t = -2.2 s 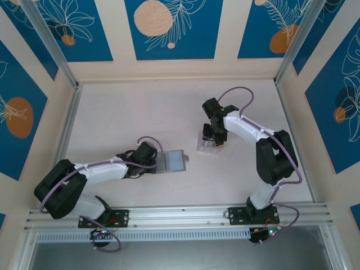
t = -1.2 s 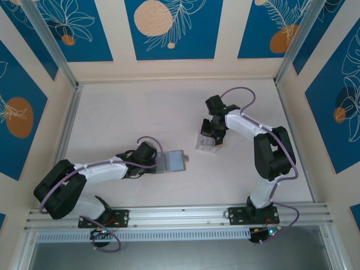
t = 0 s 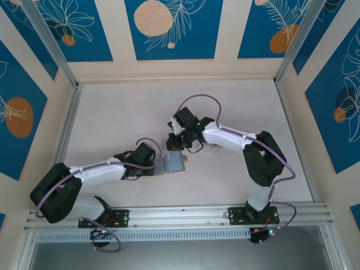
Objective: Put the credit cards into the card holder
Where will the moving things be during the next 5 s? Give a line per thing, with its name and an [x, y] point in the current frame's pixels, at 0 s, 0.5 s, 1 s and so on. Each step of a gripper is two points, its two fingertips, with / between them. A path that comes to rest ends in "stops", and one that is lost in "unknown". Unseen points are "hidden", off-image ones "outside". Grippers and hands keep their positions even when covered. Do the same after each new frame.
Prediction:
white credit card: [166, 148] [164, 151] [166, 152] [168, 152] [167, 156] [166, 161] [164, 163] [160, 164] stops
robot's right gripper: [168, 149]/[168, 149] [168, 153]/[169, 153] [170, 153]/[170, 153] [171, 152]/[171, 152] [169, 155]/[170, 155] [171, 162]/[171, 162] [167, 163]/[168, 163] [161, 165]/[164, 165] [169, 162]/[170, 162] [164, 164]/[164, 164] [179, 159]/[180, 159]

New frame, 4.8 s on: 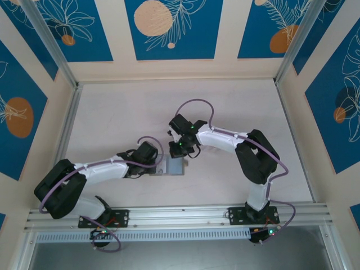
grey card holder with clear sleeves: [167, 165] [167, 165] [167, 165] [166, 165] [164, 165] [164, 164] [164, 165] [164, 165] [170, 160] [175, 158] [175, 158]
white credit card: [160, 164] [160, 164] [160, 164] [159, 165] hidden hidden hidden [158, 163] [163, 161] [168, 159] [168, 159]
robot's left gripper: [149, 165]/[151, 165] [149, 165]/[151, 165] [149, 166]/[152, 166] [147, 165]/[154, 165] [153, 171]/[162, 174] [145, 169]/[155, 172] [141, 165]/[151, 168] [141, 163]/[148, 164] [153, 165]/[156, 165] [153, 162]/[157, 162] [158, 162]/[162, 162]
robot's right gripper: [174, 156]/[174, 156] [174, 160]/[174, 160] [163, 165]/[165, 164] [159, 164]/[163, 164] [156, 161]/[160, 162] [157, 161]/[161, 163] [160, 150]/[164, 151] [171, 170]/[171, 170] [181, 162]/[181, 162] [192, 147]/[195, 147] [222, 137]/[226, 138]

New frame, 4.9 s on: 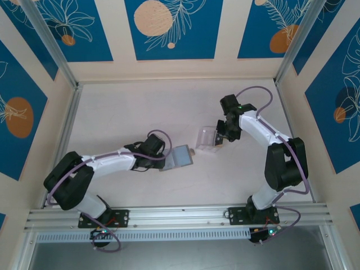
robot's left gripper: [157, 161]/[162, 161] [158, 162]/[162, 162] [158, 161]/[162, 162] [158, 161]/[162, 162] [158, 161]/[162, 161] [158, 155]/[162, 155] stops
robot's right gripper: [220, 136]/[224, 137] [224, 138]/[227, 139] [222, 138]/[223, 138] [218, 136]/[219, 136] [216, 135]/[221, 137] [215, 135]/[215, 135] [210, 137]/[213, 137] [208, 141]/[211, 142] [209, 145]/[213, 145] stops

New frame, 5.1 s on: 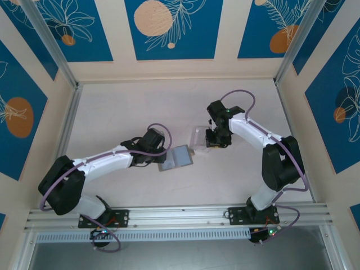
orange credit card: hidden hidden [210, 138] hidden hidden hidden [207, 133] [178, 142] [176, 146] stops
robot's right gripper: [210, 147]/[214, 147] [206, 145]/[210, 145] [208, 144]/[211, 144] [211, 145]/[211, 145] [214, 144]/[214, 144] [223, 141]/[223, 141] [208, 141]/[208, 141] [180, 151]/[181, 151] [178, 155]/[179, 155] stops

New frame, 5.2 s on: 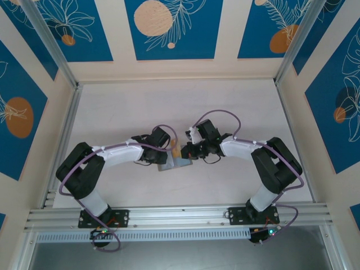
orange credit card: [176, 148] [178, 151] [179, 154] [179, 154] [179, 155] [179, 153] [179, 155] [179, 157] [178, 155] stops
robot's left gripper: [159, 159]/[163, 159] [159, 159]/[163, 159] [159, 159]/[163, 159] [159, 159]/[163, 159] [159, 159]/[163, 159] [160, 153]/[164, 154] [174, 155]/[177, 156] [175, 157]/[178, 157] [175, 157]/[178, 157] [174, 157]/[177, 157] [164, 153]/[167, 153]
robot's right gripper: [180, 156]/[181, 156] [179, 160]/[179, 160] [182, 165]/[182, 165] [181, 166]/[181, 166] [180, 169]/[180, 169] [181, 166]/[181, 166] [182, 168]/[182, 169] [181, 166]/[182, 166] [180, 161]/[182, 162] [181, 158]/[182, 158] [178, 154]/[178, 154]

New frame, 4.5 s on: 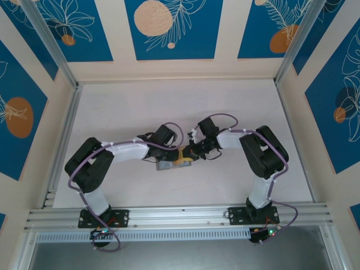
orange credit card: [178, 155] [176, 153] [175, 152] [174, 154] [174, 157] [172, 158] [170, 158] [168, 159] stops
robot's left gripper: [174, 157]/[177, 157] [164, 153]/[168, 153] [159, 160]/[161, 160] [159, 160]/[162, 160] [159, 160]/[162, 161] [159, 160]/[162, 161] [159, 160]/[162, 160] [158, 159]/[162, 159] [157, 163]/[158, 163] stops
robot's right gripper: [181, 158]/[182, 158] [178, 154]/[178, 155] [177, 155]/[177, 155] [177, 155]/[177, 155] [175, 157]/[175, 157] [175, 163]/[175, 163] [169, 163]/[169, 163] [171, 161]/[176, 162] [177, 159]/[177, 159] [173, 161]/[173, 161] [169, 160]/[170, 160]

